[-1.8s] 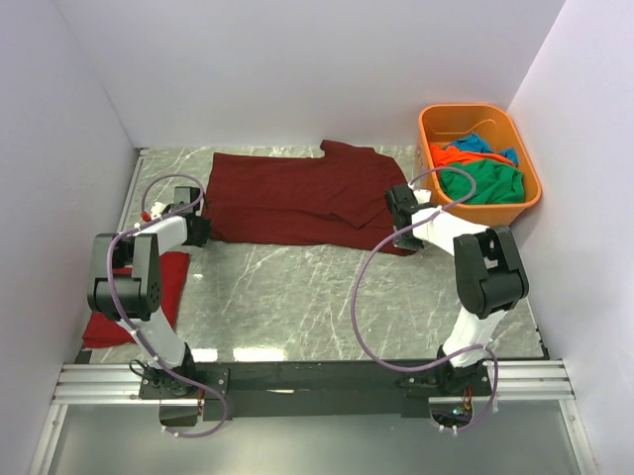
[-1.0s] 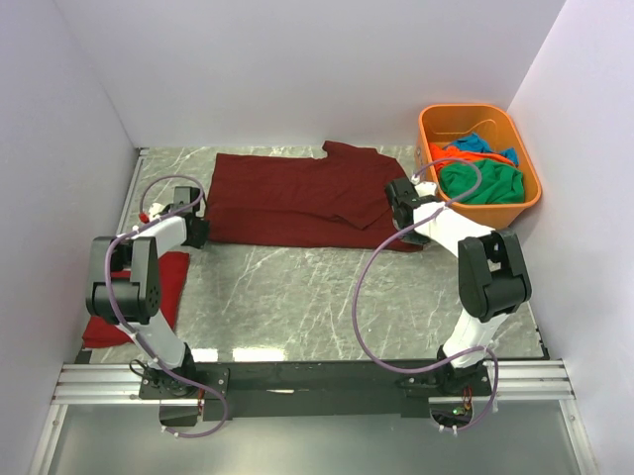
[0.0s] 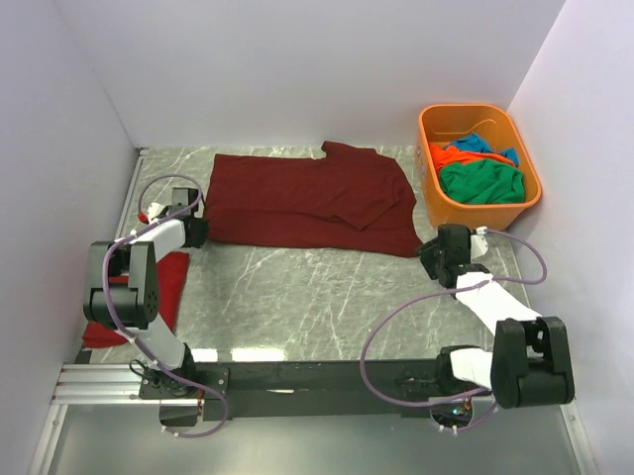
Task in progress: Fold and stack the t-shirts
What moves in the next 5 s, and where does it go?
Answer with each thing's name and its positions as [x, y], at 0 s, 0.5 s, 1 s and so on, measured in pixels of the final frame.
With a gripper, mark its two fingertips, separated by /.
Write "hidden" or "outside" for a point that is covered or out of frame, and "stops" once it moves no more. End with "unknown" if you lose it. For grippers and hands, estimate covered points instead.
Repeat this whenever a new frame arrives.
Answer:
dark maroon t-shirt: [311, 200] [311, 200] [311, 200] [314, 203] [319, 220] [318, 245] stops
robot's left gripper: [204, 236]/[204, 236] [204, 235]/[204, 235] [204, 235]/[204, 235] [204, 238]/[204, 238] [201, 255]/[201, 255] [195, 286]/[195, 284] [198, 264]/[207, 246] [210, 249]/[225, 235] stops
robot's right gripper: [417, 249]/[424, 261] [418, 247]/[424, 259] [413, 246]/[419, 257] [421, 251]/[421, 251] [443, 256]/[443, 256] [443, 287]/[444, 289] [416, 262]/[434, 279] [376, 274]/[388, 283] [368, 270]/[379, 279] [363, 261]/[374, 270] [357, 251]/[363, 255]

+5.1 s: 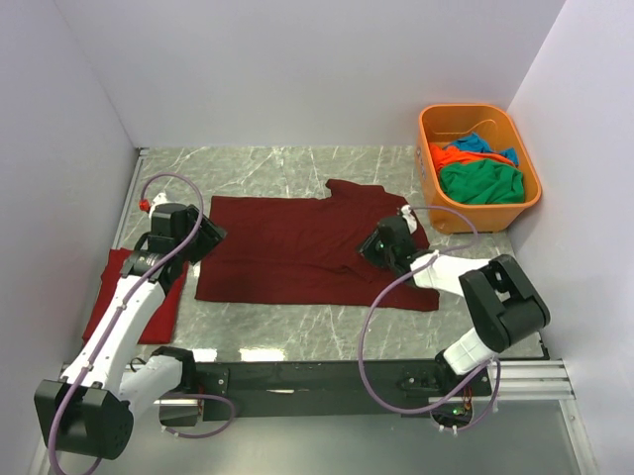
robot's left gripper: [209, 245]/[224, 232] [209, 245]/[223, 232] [209, 244]/[223, 231] [208, 244]/[223, 231] [208, 243]/[222, 230] [208, 244]/[223, 231] [209, 245]/[223, 232] [211, 242]/[225, 227] [208, 193]/[215, 182] [216, 200]/[221, 191] [220, 199]/[220, 199]
robot's right gripper: [356, 248]/[360, 250] [364, 250]/[367, 252] [370, 276]/[373, 278] [368, 280]/[371, 282] [369, 275]/[369, 275] [363, 250]/[363, 250] [356, 241]/[356, 241] [345, 230]/[354, 232] [356, 193]/[365, 195] [357, 191]/[366, 194] [361, 191]/[372, 194]

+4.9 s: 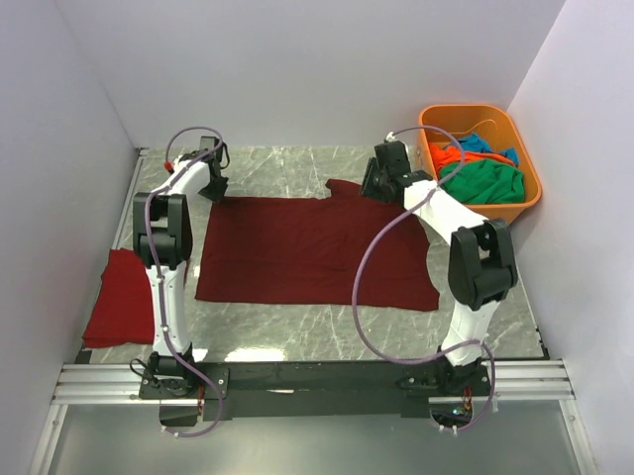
dark maroon t-shirt: [318, 249] [318, 249] [318, 249] [318, 249] [318, 249] [318, 249] [319, 247] [318, 247] [317, 256] [317, 260] [317, 262]
robot's left gripper: [220, 200]/[220, 199] [221, 201]/[221, 201] [223, 202]/[223, 202] [223, 202]/[223, 202] [223, 202]/[223, 202] [224, 200]/[224, 200] [221, 193]/[221, 193] [218, 194]/[218, 194] [213, 205]/[213, 205] [210, 218]/[210, 218] [209, 228]/[209, 228]
robot's right gripper: [361, 193]/[371, 195] [362, 169]/[377, 174] [377, 181]/[387, 184] [378, 185]/[385, 188] [381, 187]/[381, 187] [386, 170]/[386, 170] [393, 164]/[393, 164] [403, 176]/[403, 176] [414, 207]/[414, 207] [414, 221]/[414, 221] [414, 230]/[414, 230]

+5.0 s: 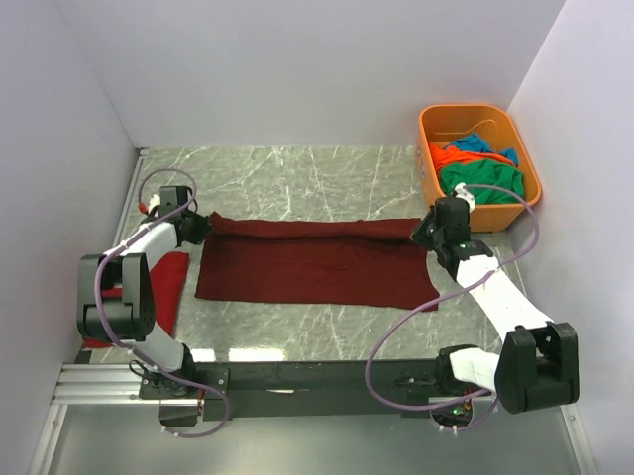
robot's left gripper: [210, 229]/[210, 229] [209, 235]/[209, 235] [209, 241]/[209, 241] [208, 254]/[210, 249] [202, 238]/[206, 230] [214, 232]/[216, 228] [211, 249]/[212, 247] [210, 249]/[212, 246] [211, 244]/[213, 239] [244, 233]/[254, 224] [312, 260]/[325, 257]
robot's right gripper: [414, 231]/[414, 231] [416, 236]/[416, 236] [416, 247]/[416, 247] [412, 258]/[414, 259] [394, 229]/[407, 236] [369, 212]/[383, 216] [358, 221]/[367, 222] [364, 231]/[364, 231] [343, 262]/[343, 262] [365, 245]/[380, 248] [401, 275]/[413, 281]

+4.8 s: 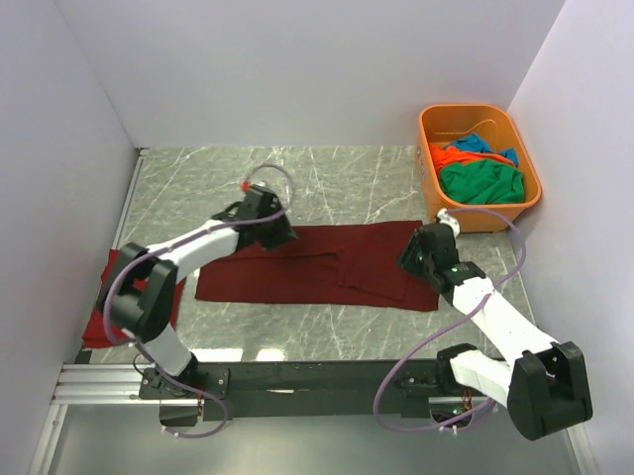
robot's left gripper: [283, 242]/[296, 236] [323, 268]/[337, 267] [333, 278]/[345, 278] [342, 280]/[344, 280] [344, 279]/[344, 279] stops
robot's right gripper: [398, 259]/[411, 265] [399, 282]/[410, 288] [397, 288]/[407, 294] [399, 289]/[399, 289] [402, 287]/[402, 287] [406, 284]/[407, 285] [399, 290]/[407, 296] [401, 290]/[401, 290] [406, 285]/[406, 285] stops

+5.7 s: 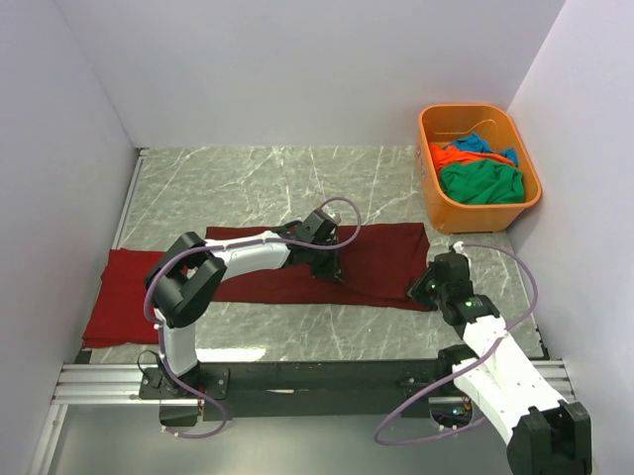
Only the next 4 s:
robot's left gripper: [343, 280]/[343, 280] [340, 282]/[340, 282] [327, 271]/[331, 271] [226, 220]/[228, 218] [206, 231]/[210, 228] [205, 231]/[208, 228] [209, 225]/[209, 225] [203, 221]/[203, 221] [202, 217]/[202, 217]
robot's right gripper: [406, 289]/[406, 289] [403, 293]/[403, 293] [402, 281]/[410, 286] [365, 262]/[373, 264] [336, 274]/[344, 274] [331, 277]/[339, 277] [328, 277]/[334, 276] stops

